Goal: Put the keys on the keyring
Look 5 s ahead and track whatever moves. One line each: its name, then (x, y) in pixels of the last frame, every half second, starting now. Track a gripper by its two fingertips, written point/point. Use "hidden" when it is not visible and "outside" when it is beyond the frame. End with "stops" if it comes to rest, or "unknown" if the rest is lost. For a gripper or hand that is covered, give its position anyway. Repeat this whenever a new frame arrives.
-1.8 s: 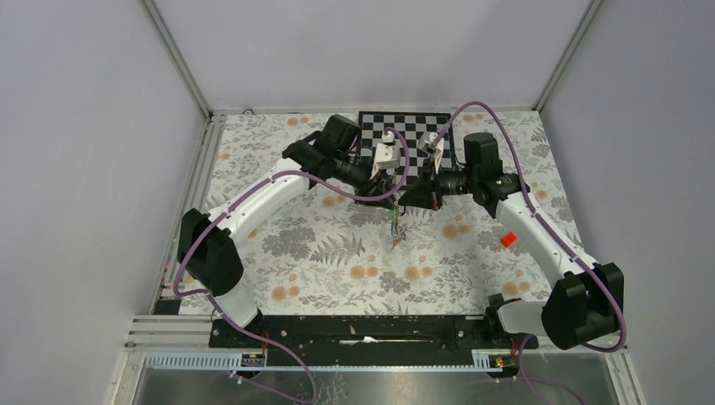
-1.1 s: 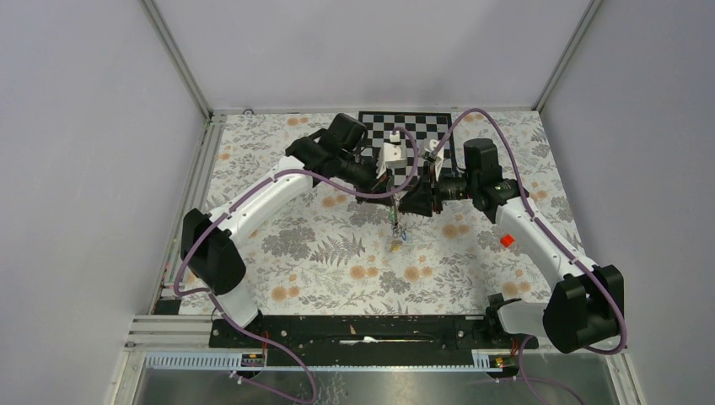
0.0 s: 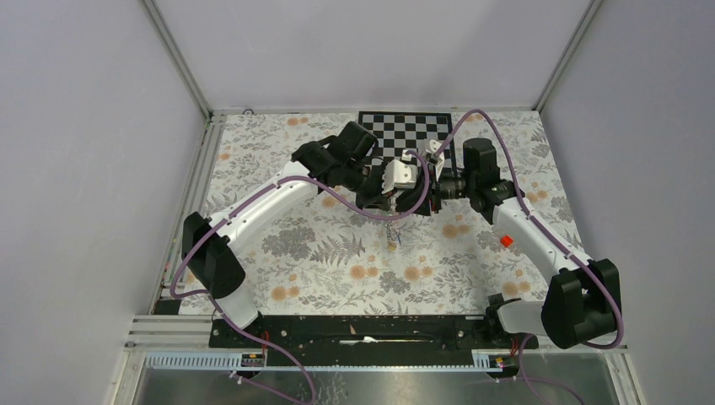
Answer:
robot's left gripper: (390, 208)/(390, 209) (391, 208)/(391, 209) (390, 207)/(390, 208) (386, 190)/(386, 202) (383, 187)/(383, 201) (377, 186)/(375, 202) (384, 197)/(382, 206) (385, 202)/(385, 203) (391, 200)/(391, 203) stops
robot's right gripper: (395, 208)/(395, 201) (393, 210)/(393, 206) (392, 207)/(392, 207) (389, 200)/(389, 200) stops

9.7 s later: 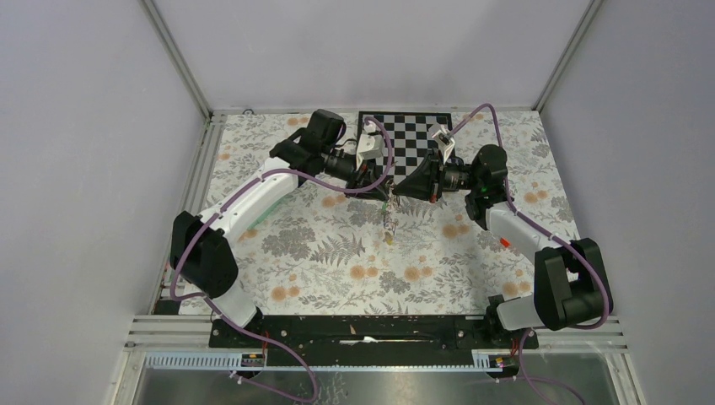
robot's right gripper: (393, 189)/(393, 189) (393, 190)/(393, 190) (396, 197)/(397, 190) (395, 202)/(395, 194) (393, 207)/(393, 200) (390, 207)/(390, 203) (389, 203)/(389, 203) (389, 191)/(389, 191) stops

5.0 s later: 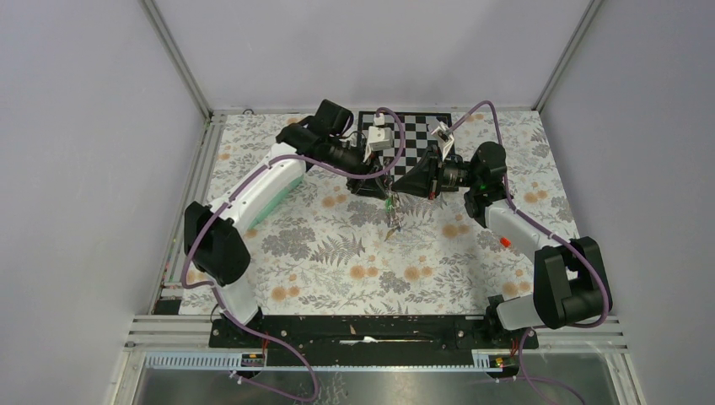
robot's left gripper: (387, 186)/(387, 196) (386, 187)/(385, 201) (388, 187)/(386, 202) (391, 193)/(389, 202) (390, 196)/(390, 199) (390, 198)/(390, 198) (387, 207)/(387, 207) stops
robot's right gripper: (391, 186)/(391, 186) (391, 187)/(391, 187) (391, 187)/(391, 187) (391, 187)/(391, 187) (391, 188)/(391, 188) (392, 190)/(392, 188) (395, 194)/(396, 188) (395, 206)/(395, 197) (395, 209)/(396, 200) (398, 204)/(400, 194) (400, 204)/(401, 195)

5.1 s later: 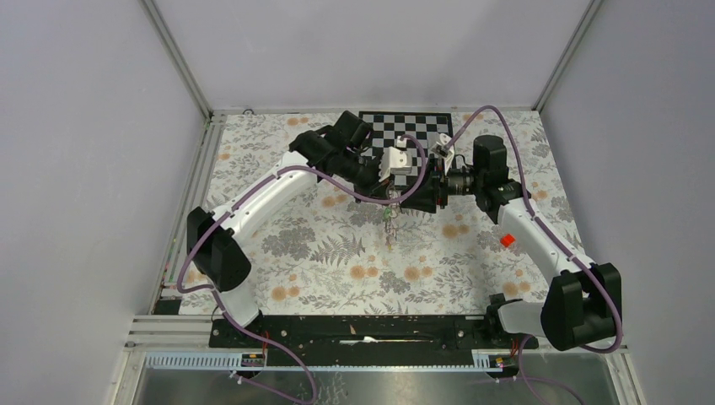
robot's right gripper: (401, 203)/(401, 194) (397, 199)/(397, 190) (395, 203)/(395, 196) (395, 202)/(395, 199) (394, 199)/(394, 199) (390, 184)/(390, 184) stops

